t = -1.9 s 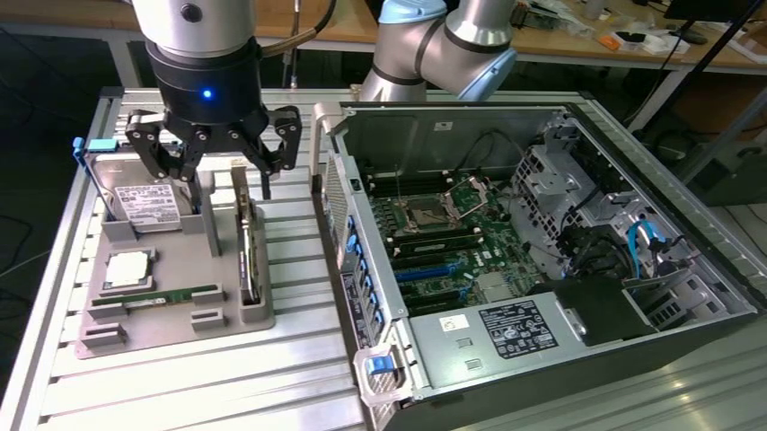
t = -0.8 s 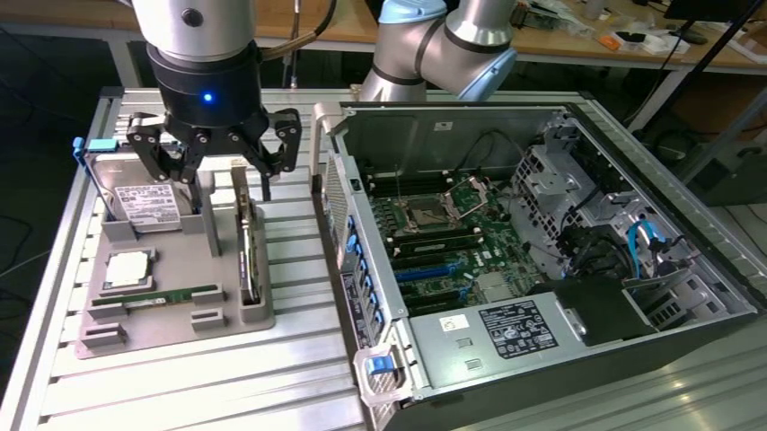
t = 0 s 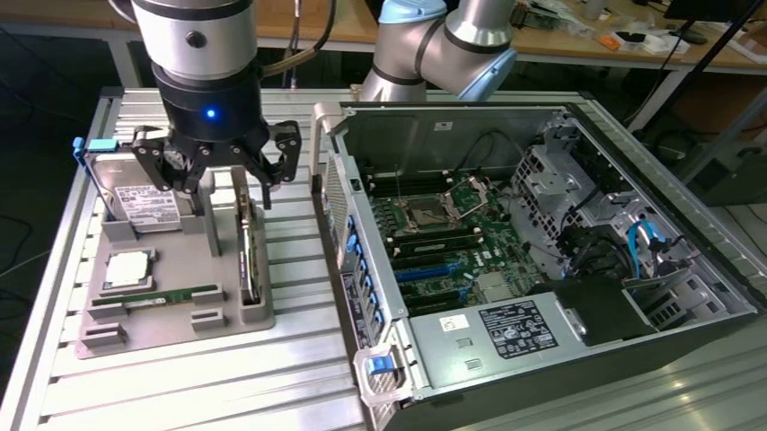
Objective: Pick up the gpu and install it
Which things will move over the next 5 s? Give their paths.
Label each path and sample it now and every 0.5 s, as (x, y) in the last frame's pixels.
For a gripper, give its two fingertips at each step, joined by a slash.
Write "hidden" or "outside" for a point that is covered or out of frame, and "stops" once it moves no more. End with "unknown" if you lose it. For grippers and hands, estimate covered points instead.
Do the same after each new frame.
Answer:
black two-finger gripper: (199, 214)/(267, 208) (200, 220)/(267, 214) (202, 226)/(268, 218) (203, 231)/(268, 223) (204, 236)/(269, 229) (205, 242)/(269, 235) (208, 248)/(270, 241) (209, 254)/(270, 247) (210, 257)/(270, 250) (212, 260)/(269, 253) (219, 259)/(264, 254)

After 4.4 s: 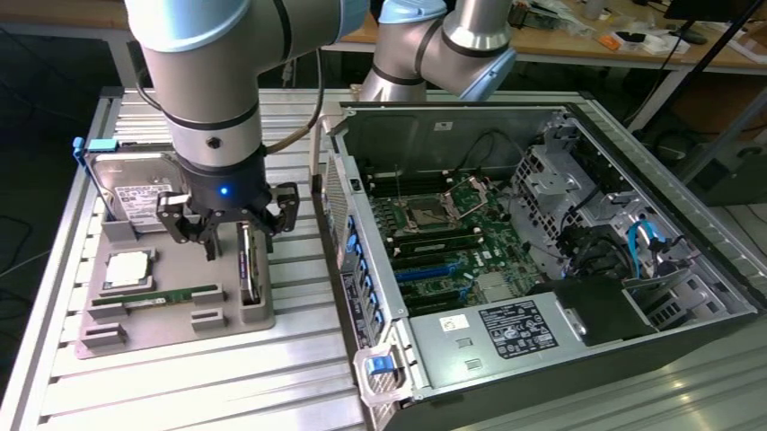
black two-finger gripper: (211, 260)/(270, 253) (218, 259)/(265, 254) (224, 259)/(261, 255) (231, 259)/(257, 256) (235, 258)/(254, 256) (235, 257)/(254, 255) (234, 256)/(254, 253) (234, 255)/(254, 252) (234, 253)/(254, 251) stops

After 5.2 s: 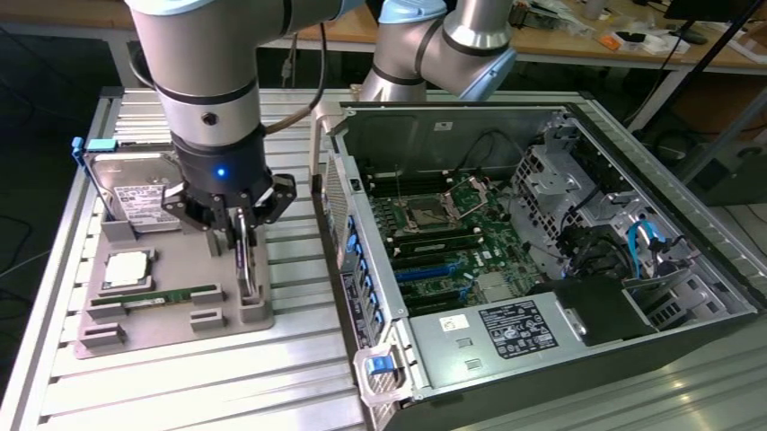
graphics card: (244, 236) (243, 232) (242, 229) (242, 225) (241, 220) (240, 213) (239, 205) (238, 187) (235, 166) (232, 138) (234, 125)
black two-finger gripper: (231, 248)/(253, 245) (230, 244)/(252, 242) (229, 240)/(252, 238) (228, 237)/(251, 234) (227, 232)/(250, 230) (227, 225)/(250, 223) (226, 218)/(249, 216) (224, 200)/(249, 198) (222, 178)/(247, 176) (216, 142)/(244, 139) (217, 124)/(246, 122)

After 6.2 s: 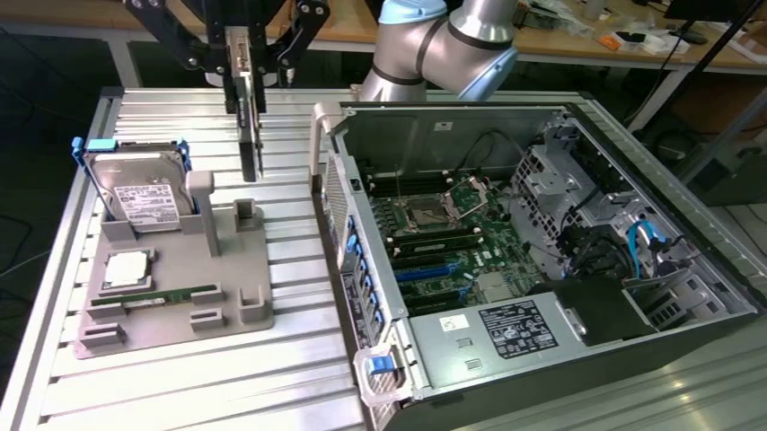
graphics card: (248, 116) (267, 116) (287, 117) (306, 117) (325, 117) (342, 117) (359, 117) (377, 117) (394, 117) (412, 117) (430, 117)
black two-finger gripper: (231, 113)/(261, 111) (252, 112)/(280, 111) (272, 112)/(300, 111) (292, 112)/(319, 110) (312, 111)/(338, 110) (329, 111)/(354, 110) (346, 111)/(370, 110) (365, 111)/(388, 110) (383, 111)/(405, 110) (403, 111)/(424, 110) (422, 111)/(442, 110)

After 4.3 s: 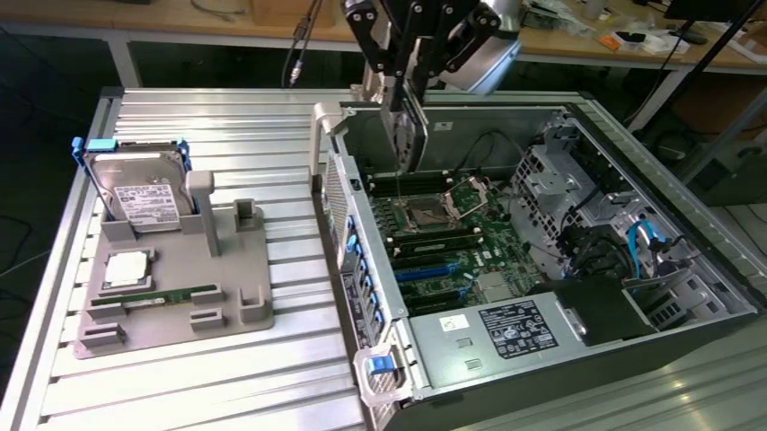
graphics card: (404, 117) (424, 117) (439, 117) (453, 117) (467, 117) (479, 116) (483, 116) (485, 116) (486, 116) (495, 116) (502, 116)
black two-finger gripper: (394, 111)/(416, 110) (416, 111)/(436, 110) (431, 111)/(451, 110) (446, 111)/(465, 110) (461, 111)/(479, 110) (474, 111)/(491, 110) (478, 111)/(495, 110) (480, 111)/(497, 110) (481, 111)/(498, 110) (490, 111)/(507, 109) (497, 112)/(514, 109)

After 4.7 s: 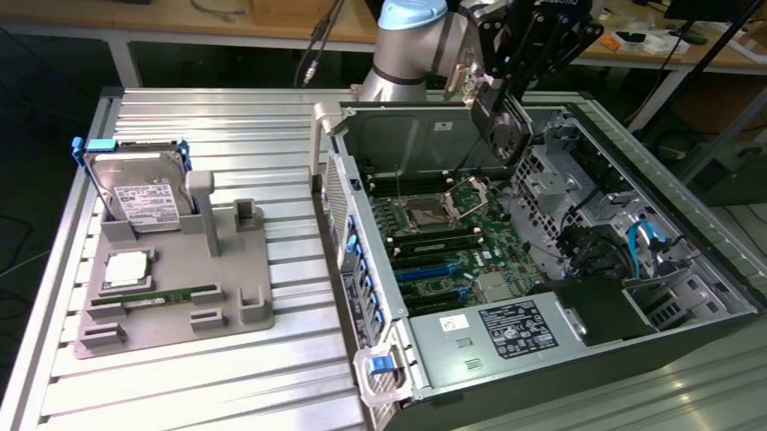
black two-finger gripper: (494, 111)/(511, 109) (500, 112)/(516, 109) (505, 113)/(520, 109) (508, 113)/(523, 109) stops

